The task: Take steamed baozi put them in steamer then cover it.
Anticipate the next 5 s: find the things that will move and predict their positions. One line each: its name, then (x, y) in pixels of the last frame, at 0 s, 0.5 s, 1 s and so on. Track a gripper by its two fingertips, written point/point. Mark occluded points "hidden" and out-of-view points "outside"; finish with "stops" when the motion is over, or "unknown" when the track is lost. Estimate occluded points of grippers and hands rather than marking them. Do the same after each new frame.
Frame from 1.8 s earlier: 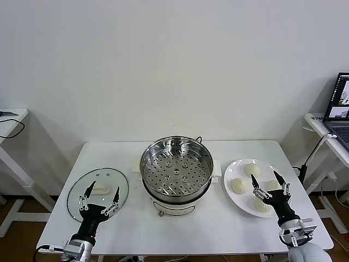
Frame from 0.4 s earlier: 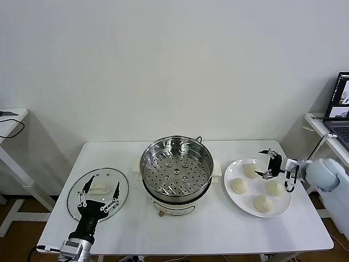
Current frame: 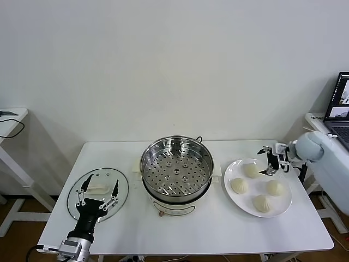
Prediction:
white baozi: (252, 170) (252, 170) (252, 170) (252, 170) (252, 170) (253, 161) (251, 148) (223, 140) (194, 145) (183, 149) (180, 151)
robot's left gripper: (91, 174)/(117, 180) (90, 174)/(117, 180) (90, 175)/(116, 181) (90, 176)/(116, 182) (90, 176)/(117, 182) (90, 175)/(117, 182) (90, 176)/(118, 182) (87, 176)/(115, 183) (84, 174)/(112, 181) stops
robot's right gripper: (261, 154)/(263, 172) (259, 158)/(262, 175) (256, 161)/(260, 178) (255, 164)/(259, 179) (254, 165)/(258, 178) (258, 156)/(263, 169) (244, 138)/(256, 151) (210, 135)/(227, 142) (183, 144)/(201, 146) (177, 149)/(193, 151) (174, 151)/(190, 153)

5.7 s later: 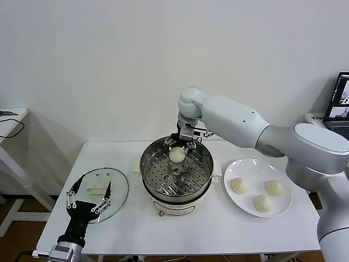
white baozi: (239, 186) (239, 186) (239, 186) (239, 186) (239, 186) (239, 186) (239, 186) (241, 181) (244, 172) (247, 164) (229, 158)
robot's left gripper: (82, 176)/(110, 182) (83, 177)/(111, 184) (86, 178)/(114, 184) stops
robot's right gripper: (173, 147)/(192, 151) (201, 128)/(219, 140) (237, 143)/(249, 161) (245, 162)/(252, 179) (244, 173)/(250, 190) (242, 175)/(247, 192) (241, 177)/(246, 194) (241, 178)/(245, 193) (246, 173)/(251, 187) (251, 156)/(257, 172) (226, 147)/(232, 165)

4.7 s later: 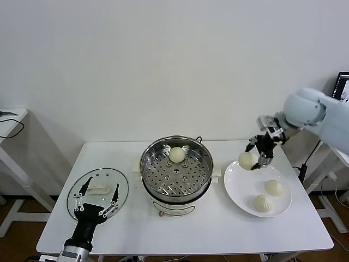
white baozi: (248, 160) (216, 157) (185, 162) (166, 163) (157, 168) stops
robot's left gripper: (90, 177)/(117, 184) (86, 177)/(115, 184) (83, 175)/(112, 181) (83, 174)/(112, 181) (83, 174)/(112, 180) (83, 175)/(111, 182) (85, 178)/(113, 186) (87, 180)/(115, 187) (89, 180)/(117, 187) stops
robot's right gripper: (245, 149)/(251, 166) (213, 149)/(219, 167) (185, 153)/(190, 170) (167, 155)/(171, 170) (160, 159)/(163, 174) (165, 152)/(169, 170) (203, 140)/(209, 160) (245, 157)/(252, 177) (261, 177)/(269, 196) (264, 188)/(272, 207) (263, 193)/(272, 212)

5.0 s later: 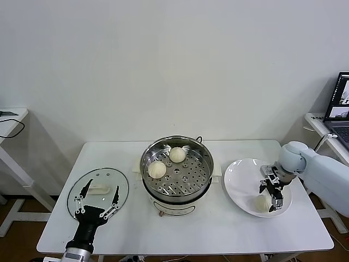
white baozi: (263, 203) (263, 203) (263, 202) (260, 179) (251, 153) (219, 139) (192, 148) (182, 168) (178, 179) (175, 184) (174, 184)
robot's left gripper: (90, 180)/(118, 186) (90, 179)/(118, 186) (91, 179)/(118, 186) (90, 179)/(118, 186) (90, 178)/(118, 185) (87, 176)/(116, 183) (85, 177)/(113, 183) stops
robot's right gripper: (263, 193)/(272, 212) (263, 195)/(271, 212) (263, 196)/(269, 210) (264, 177)/(271, 191) (246, 141)/(257, 154) (210, 133)/(226, 141) (186, 148)/(203, 150) (176, 169)/(193, 169) (173, 180)/(190, 179) (169, 183)/(186, 182) (170, 174)/(192, 175)

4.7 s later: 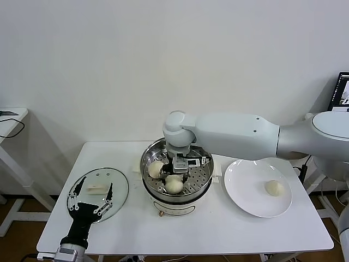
white baozi: (274, 188) (274, 188) (274, 188) (274, 188) (274, 188) (274, 188) (274, 188) (274, 188) (268, 180) (260, 171) (252, 161)
robot's left gripper: (84, 177)/(111, 183) (84, 177)/(112, 183) (84, 178)/(112, 185) (86, 177)/(114, 184) (86, 178)/(114, 185) (87, 179)/(114, 185) (88, 180)/(115, 186) (88, 180)/(115, 186) (88, 179)/(116, 185) (89, 176)/(117, 183) (90, 174)/(118, 181)
robot's right gripper: (167, 182)/(187, 182) (179, 161)/(201, 164) (223, 142)/(240, 158) (260, 157)/(270, 175) (271, 169)/(279, 188) (276, 176)/(283, 194) (277, 179)/(283, 196) (275, 180)/(281, 197) (275, 181)/(281, 195) (275, 171)/(281, 185) (254, 153)/(260, 169)

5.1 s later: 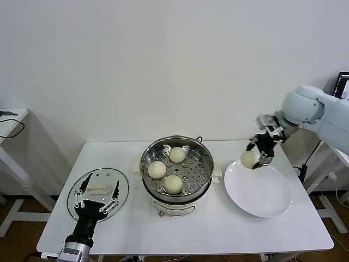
white baozi: (250, 159) (218, 157) (200, 159) (196, 164) (195, 168) stops
robot's left gripper: (90, 174)/(118, 181) (87, 171)/(116, 178) (84, 172)/(113, 178) (84, 171)/(113, 177) (84, 171)/(113, 177) (85, 173)/(113, 179) (85, 173)/(114, 180) (84, 170)/(113, 176) (88, 166)/(116, 171) (88, 167)/(115, 172) (90, 178)/(112, 188)
robot's right gripper: (248, 151)/(254, 167) (217, 148)/(224, 166) (199, 151)/(206, 167) (197, 157)/(203, 172) (195, 159)/(201, 174) (196, 152)/(202, 170) (207, 136)/(212, 155) (214, 108)/(206, 127) (243, 114)/(222, 125) (267, 151)/(243, 153) (270, 161)/(247, 161)

